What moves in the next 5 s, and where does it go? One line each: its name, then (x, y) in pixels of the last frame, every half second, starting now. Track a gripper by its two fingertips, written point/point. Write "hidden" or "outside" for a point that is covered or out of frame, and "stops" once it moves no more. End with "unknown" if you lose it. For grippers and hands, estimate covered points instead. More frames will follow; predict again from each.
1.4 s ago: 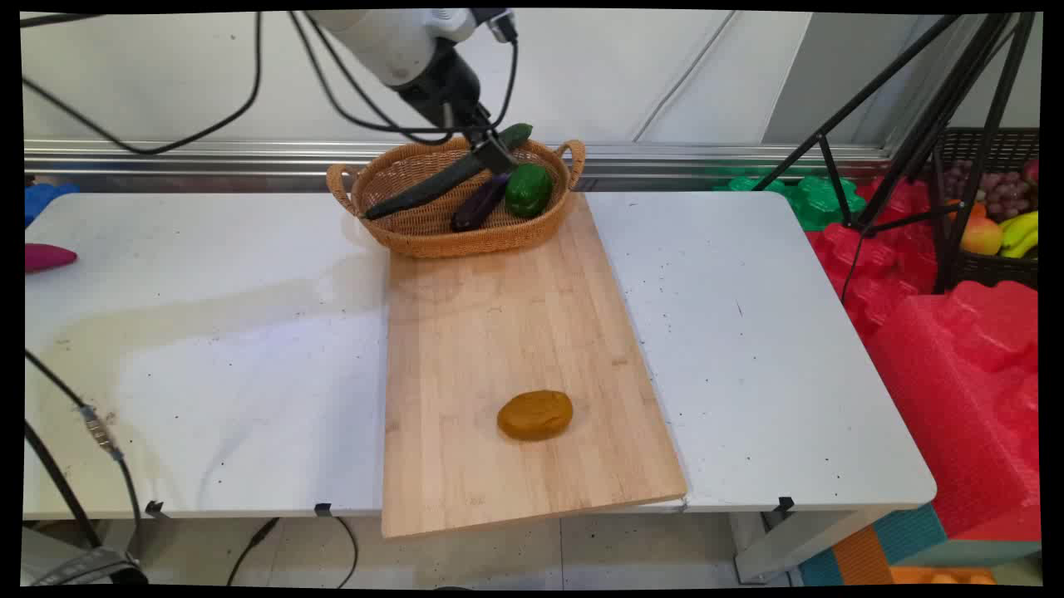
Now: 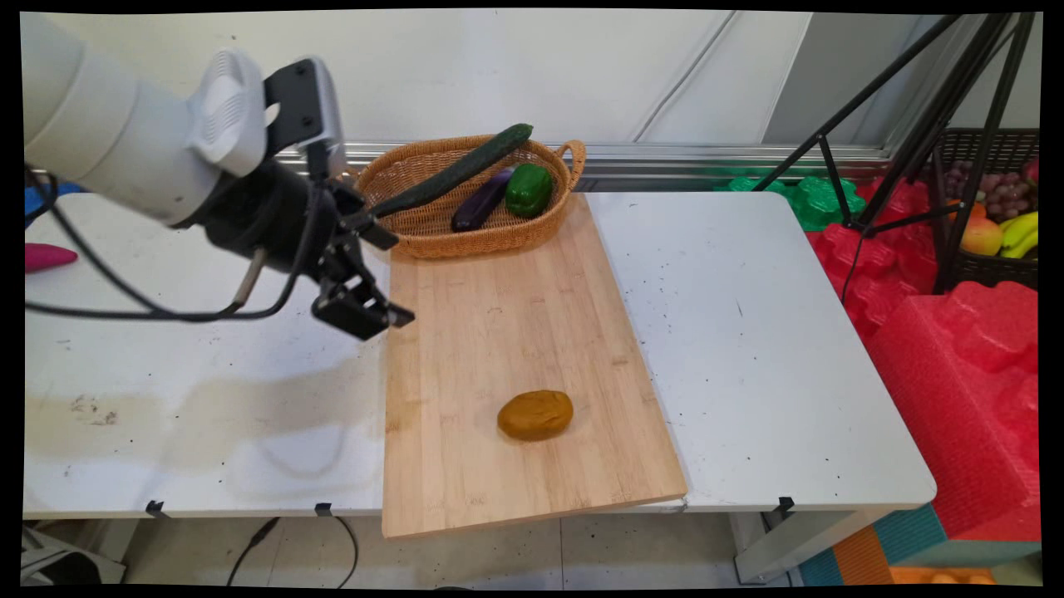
brown potato: (535, 415) (535, 415) (535, 415) (535, 415) (535, 415) (534, 416) (528, 382) (513, 295) (498, 208) (466, 137) (428, 111)
black robot gripper: (411, 317)/(396, 241) (447, 348)/(431, 269) (484, 379)/(465, 297) (531, 416)/(520, 338) (549, 447)/(535, 372) (542, 445)/(533, 388) (535, 407)/(528, 362) (525, 316)/(517, 275) (516, 224)/(506, 188) (488, 151)/(478, 120) (451, 123)/(441, 97)

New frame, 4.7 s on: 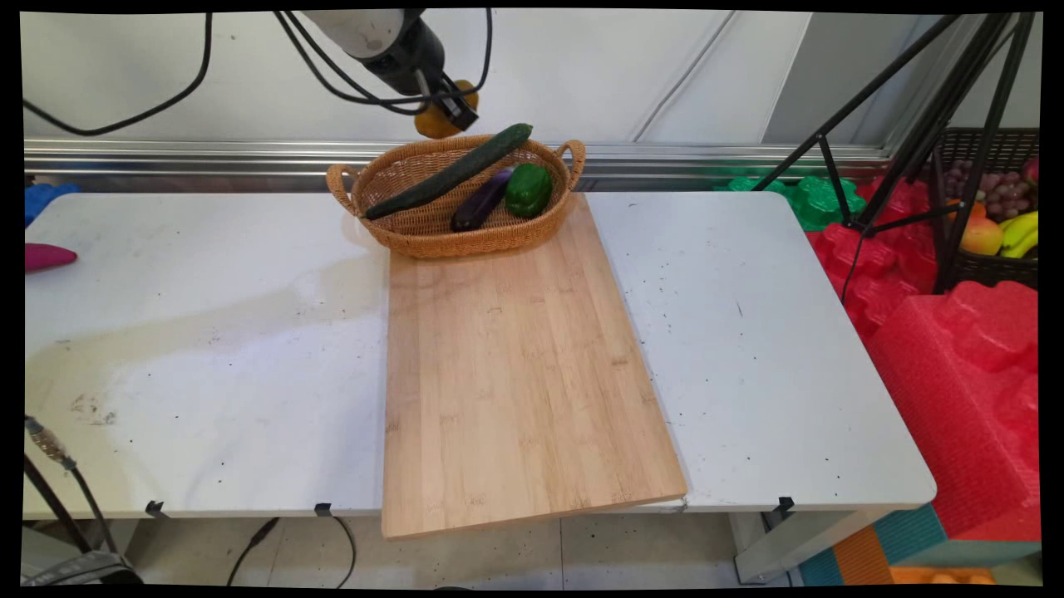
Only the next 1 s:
brown potato: (446, 110) (415, 113) (406, 143)
black robot gripper: (469, 123)/(459, 95) (437, 125)/(427, 100) (427, 149)/(419, 128)

